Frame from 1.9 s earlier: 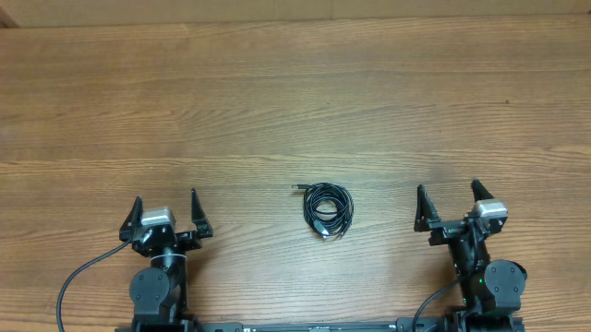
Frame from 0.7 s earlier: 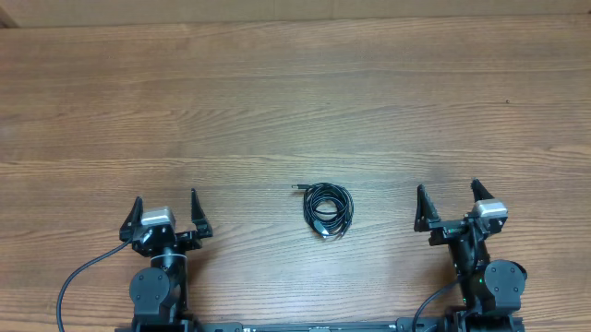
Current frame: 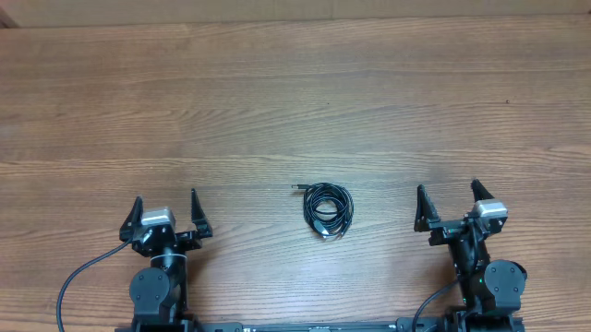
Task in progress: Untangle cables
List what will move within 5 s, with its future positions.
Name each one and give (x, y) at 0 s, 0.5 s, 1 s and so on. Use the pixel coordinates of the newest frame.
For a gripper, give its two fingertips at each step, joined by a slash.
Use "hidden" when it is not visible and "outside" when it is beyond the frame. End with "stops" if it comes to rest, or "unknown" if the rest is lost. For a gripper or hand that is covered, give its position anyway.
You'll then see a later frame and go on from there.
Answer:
robot's left gripper: (141, 199)/(192, 191) (141, 199)/(192, 191) (141, 199)/(192, 191) (197, 188)/(236, 200) (214, 192)/(255, 229) (228, 188)/(264, 201) (257, 214)/(306, 217) (280, 188)/(323, 185) (303, 198)/(320, 198) (309, 197)/(315, 197) (304, 196)/(318, 198)

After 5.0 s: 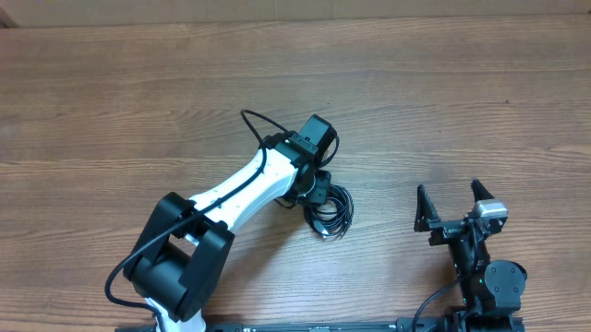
black cable with silver USB plug: (326, 208) (327, 208) (328, 207) (329, 207) (330, 207) (330, 207) (328, 196) (323, 177) (314, 166) (368, 171) (381, 180)
thin black coiled cable: (328, 208) (329, 208) (330, 207) (331, 207) (331, 207) (332, 207) (329, 196) (324, 177) (315, 165) (369, 169) (384, 178)
black coiled cable: (329, 209) (330, 209) (331, 208) (331, 207) (332, 207) (332, 207) (330, 196) (325, 177) (316, 165) (371, 169) (386, 178)
robot's left gripper: (304, 196)/(318, 198) (304, 194)/(321, 197) (310, 191)/(320, 193) (314, 191)/(315, 191) (302, 192)/(320, 195) (311, 193)/(324, 196) (316, 200)/(316, 200) (322, 166)/(322, 166) (313, 157)/(313, 157) (361, 159)/(361, 159) (386, 179)/(386, 179)
robot's right gripper: (422, 188)/(471, 182) (422, 188)/(471, 182) (422, 188)/(471, 182) (422, 188)/(471, 182) (422, 188)/(471, 182) (422, 188)/(471, 182) (422, 188)/(471, 182) (423, 186)/(473, 179) (396, 218)/(422, 186) (411, 208)/(444, 187) (420, 187)/(445, 192)

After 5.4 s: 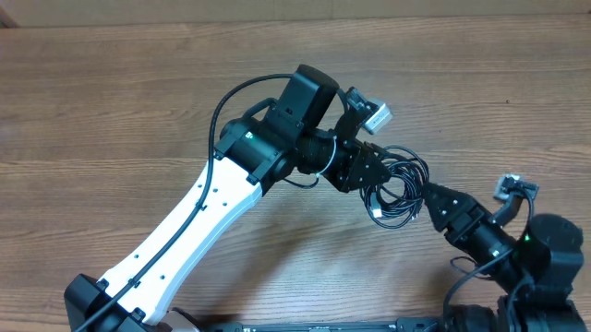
black cable with silver USB plug: (392, 188) (392, 180) (388, 171) (381, 168) (377, 170) (372, 171) (371, 165) (342, 163) (331, 165) (313, 141) (337, 140)
thin black coiled cable: (395, 186) (393, 179) (387, 173) (381, 174) (379, 179) (377, 185) (374, 182) (336, 183) (320, 186) (298, 167) (325, 171)
black coiled cable: (397, 185) (395, 178) (389, 173) (382, 174) (381, 179) (379, 185) (375, 182) (337, 183) (320, 186) (299, 167) (325, 170)
robot's left gripper: (388, 175)/(388, 175) (393, 165)/(393, 165) (376, 165)/(376, 165) (344, 148)/(345, 148) (301, 153)/(325, 148) (334, 154)/(365, 158) (365, 162)/(367, 162) (319, 142)/(320, 142) (320, 141)/(320, 141) (318, 95)/(319, 95) (341, 99)/(341, 98)
robot's right gripper: (424, 188)/(435, 195) (417, 182)/(424, 189) (417, 173)/(417, 173) (416, 155)/(416, 155) (405, 156)/(405, 156) (389, 147)/(389, 147) (384, 146)/(384, 146) (391, 154)/(392, 155) (375, 158)/(394, 176) (352, 166)/(367, 178) (330, 182)/(344, 189)

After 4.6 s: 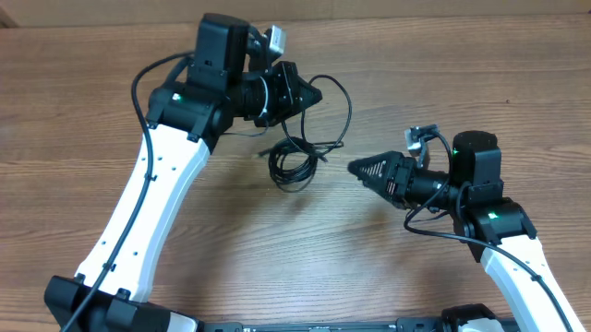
black cable with silver USB plug: (308, 135) (344, 141) (347, 137) (321, 141) (295, 144) (312, 153) (325, 160) (320, 166) (306, 165) (284, 159) (233, 156)
thin black coiled cable: (294, 162) (332, 173) (345, 164) (343, 158) (342, 153) (355, 151) (356, 151) (349, 153) (351, 157) (357, 159) (359, 160)
black coiled cable: (294, 161) (332, 172) (346, 163) (346, 157) (345, 151) (359, 148) (360, 146) (352, 148) (357, 148) (367, 144) (389, 145)
robot's left gripper: (320, 95)/(320, 95) (347, 99)/(347, 99) (340, 108)/(340, 108) (243, 138)/(243, 138) (202, 156)/(202, 156) (208, 145)/(215, 140) (269, 140)/(310, 136) (300, 149)/(324, 156) (300, 147)/(300, 147) (226, 130)/(226, 130) (171, 151)/(171, 151)
robot's right gripper: (350, 170)/(363, 180) (325, 181)/(341, 189) (354, 175)/(354, 175) (363, 180)/(363, 180) (356, 159)/(356, 159) (379, 151)/(379, 151) (375, 149)/(375, 149) (360, 148)/(360, 148) (372, 156)/(372, 156) (392, 152)/(392, 152) (406, 154)/(406, 154)

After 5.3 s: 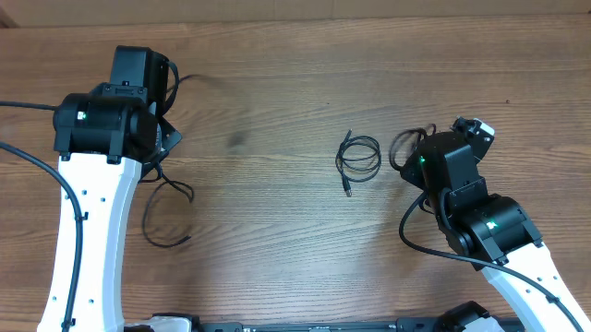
black cable with silver USB plug: (177, 157) (196, 176) (249, 173) (255, 185) (255, 185) (255, 185) (255, 185) (255, 185) (255, 185) (255, 185) (258, 158)
black coiled cable: (414, 150) (401, 146) (378, 141) (375, 144) (367, 155) (355, 149) (358, 157) (357, 165) stops
robot's left gripper: (143, 155)/(144, 155) (200, 130)/(200, 130) (232, 143)/(233, 142) (225, 155)/(270, 139) (208, 152)/(254, 132) (201, 154)/(248, 136) (199, 156)/(246, 138) (201, 153)/(248, 135) (151, 157)/(191, 123) (146, 164)/(188, 129) (146, 165)/(187, 130)
robot's right gripper: (425, 153)/(425, 153) (403, 142)/(403, 142) (393, 143)/(393, 143) (392, 145)/(392, 145) (379, 152)/(379, 152) (365, 144)/(365, 144) (367, 160)/(385, 175) (359, 122)/(393, 139) (274, 171)/(307, 165) (240, 204)/(260, 190) (249, 178)/(249, 178)

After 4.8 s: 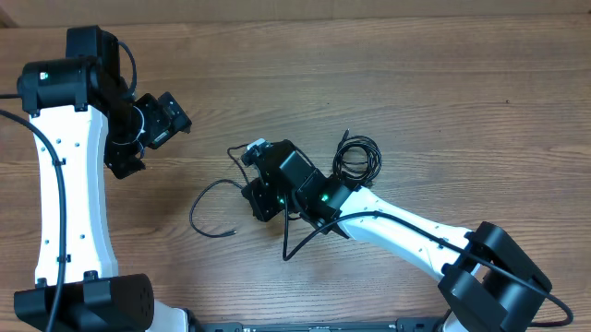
black cable with silver USB plug: (254, 185) (265, 116) (462, 65) (534, 115) (506, 106) (505, 61) (503, 17) (436, 76) stops
robot's left gripper: (146, 165)/(187, 130) (144, 165)/(186, 131) (144, 165)/(186, 131) (144, 165)/(186, 131) (170, 161)/(216, 137) (194, 151)/(242, 134) (195, 151)/(242, 134) (200, 152)/(249, 136) stops
robot's right gripper: (247, 193)/(247, 193) (283, 74)/(283, 74) (577, 5)/(577, 5) (577, 45)/(577, 45) (564, 84)/(564, 84) (574, 29)/(574, 29) outside (561, 38)/(579, 61) (465, 51)/(494, 80) (395, 93)/(421, 99) (392, 113)/(407, 114)

